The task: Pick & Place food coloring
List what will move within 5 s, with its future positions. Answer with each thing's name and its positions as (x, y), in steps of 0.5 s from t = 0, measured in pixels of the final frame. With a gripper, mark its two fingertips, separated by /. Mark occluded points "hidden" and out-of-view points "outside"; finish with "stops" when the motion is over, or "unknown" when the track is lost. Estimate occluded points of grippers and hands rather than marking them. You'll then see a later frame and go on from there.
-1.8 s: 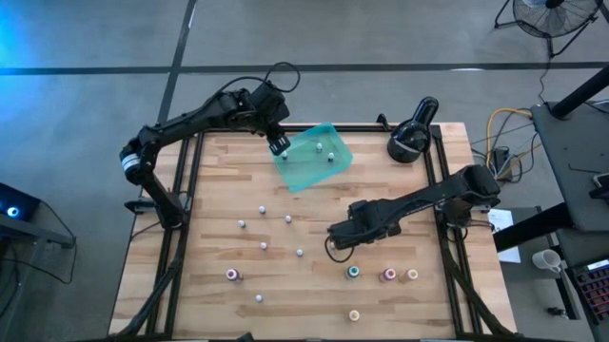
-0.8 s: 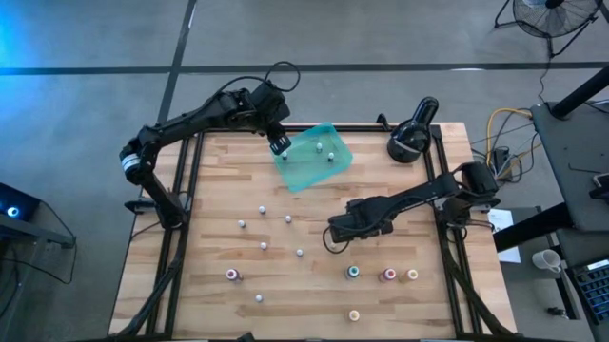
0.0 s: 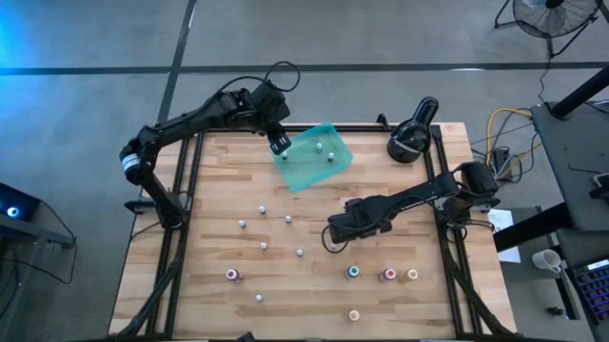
robot's right gripper: (352, 234)/(358, 233) (354, 234)/(358, 233) (348, 211)/(352, 210) (329, 162)/(333, 161) (328, 165)/(330, 163) (328, 167)/(330, 165) (328, 169)/(331, 168) (326, 170)/(332, 167) (323, 156)/(329, 151) (334, 186)/(338, 180) (355, 227)/(361, 221)

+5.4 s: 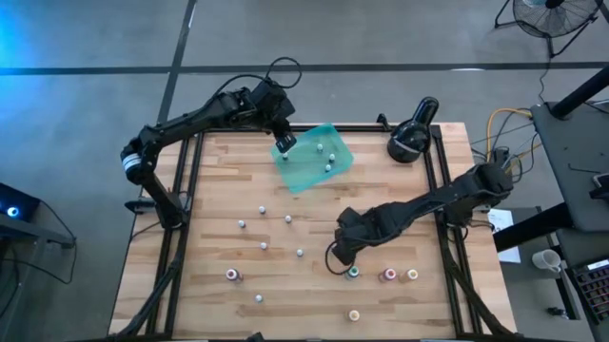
robot's left gripper: (288, 124)/(291, 129) (273, 138)/(276, 143) (249, 152)/(252, 157) stops
robot's right gripper: (346, 243)/(353, 236) (344, 241)/(347, 230) (336, 255)/(337, 244) (334, 251)/(336, 240) (333, 252)/(334, 241) (333, 249)/(335, 240) (334, 249)/(335, 242) (334, 247)/(335, 243) (328, 229)/(329, 226) (314, 167)/(316, 165) (311, 166)/(313, 164)

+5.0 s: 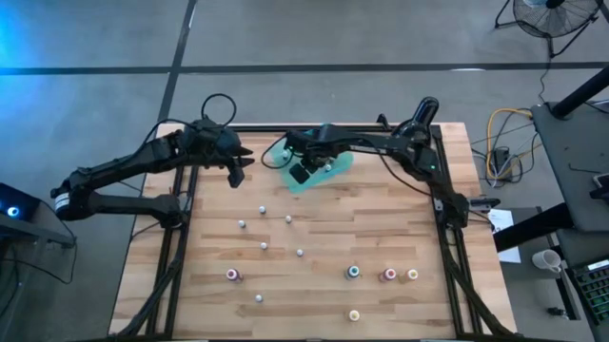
robot's left gripper: (251, 153)/(254, 158) (252, 132)/(256, 137) (249, 122)/(254, 126) (249, 123)/(253, 127) (248, 123)/(253, 127) (246, 133)/(250, 137) (238, 137)/(242, 141) (227, 142)/(231, 146) (221, 154)/(225, 157) (217, 157)/(220, 160) (216, 158)/(220, 161)
robot's right gripper: (311, 166)/(313, 164) (305, 160)/(307, 159) (310, 166)/(312, 164) (310, 167)/(313, 164) (306, 165)/(311, 158) (311, 204)/(309, 194) (305, 225)/(304, 214) (305, 242)/(305, 232) (303, 257)/(301, 246) stops

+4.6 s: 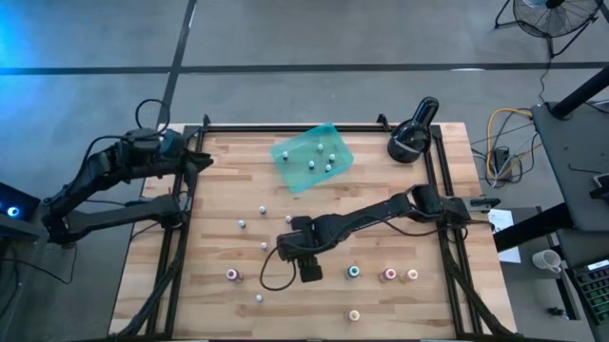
robot's right gripper: (300, 260)/(298, 250) (302, 261)/(300, 250) (300, 259)/(298, 249) (300, 257)/(299, 251) (300, 255)/(299, 252) (296, 198)/(297, 195) (300, 153)/(302, 151) (307, 154)/(309, 152) (309, 154)/(311, 152) (308, 155)/(312, 151) (290, 171)/(292, 164)

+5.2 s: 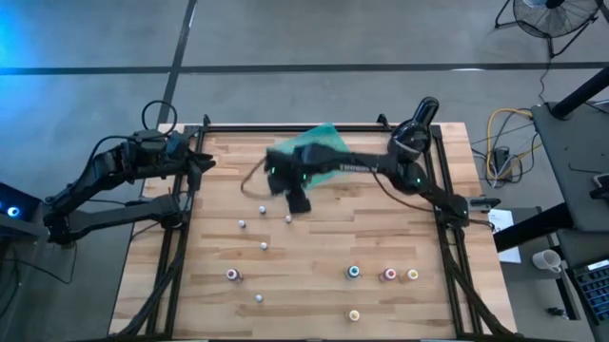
robot's right gripper: (288, 199)/(286, 191) (287, 220)/(285, 210) (291, 225)/(288, 215) (290, 225)/(288, 217) (289, 223)/(288, 218) (292, 202)/(293, 199) (317, 167)/(318, 165) (324, 153)/(326, 151) (329, 142)/(331, 141) (333, 148)/(336, 148) (333, 149)/(336, 148)

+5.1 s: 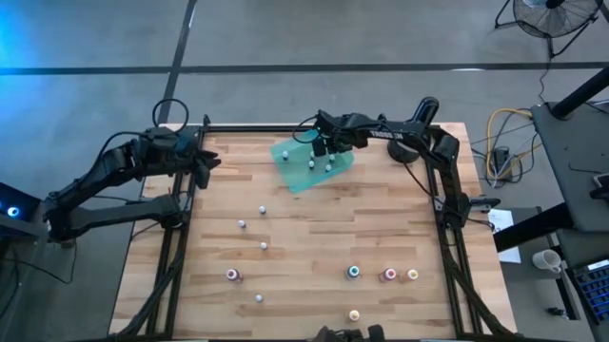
robot's left gripper: (222, 157)/(225, 161) (222, 157)/(225, 161) (222, 157)/(225, 161) (222, 157)/(225, 161) (221, 154)/(224, 158) (232, 157)/(235, 162) (248, 174)/(249, 179) (250, 195)/(249, 201) (258, 207)/(258, 213) stops
robot's right gripper: (333, 149)/(337, 148) (333, 150)/(337, 149) (332, 151)/(336, 150) (330, 147)/(337, 145) (299, 152)/(303, 145) (308, 178)/(312, 171) (323, 189)/(330, 182) (346, 204)/(354, 198) (364, 200)/(373, 196) (368, 180)/(377, 177) (390, 159)/(399, 155)

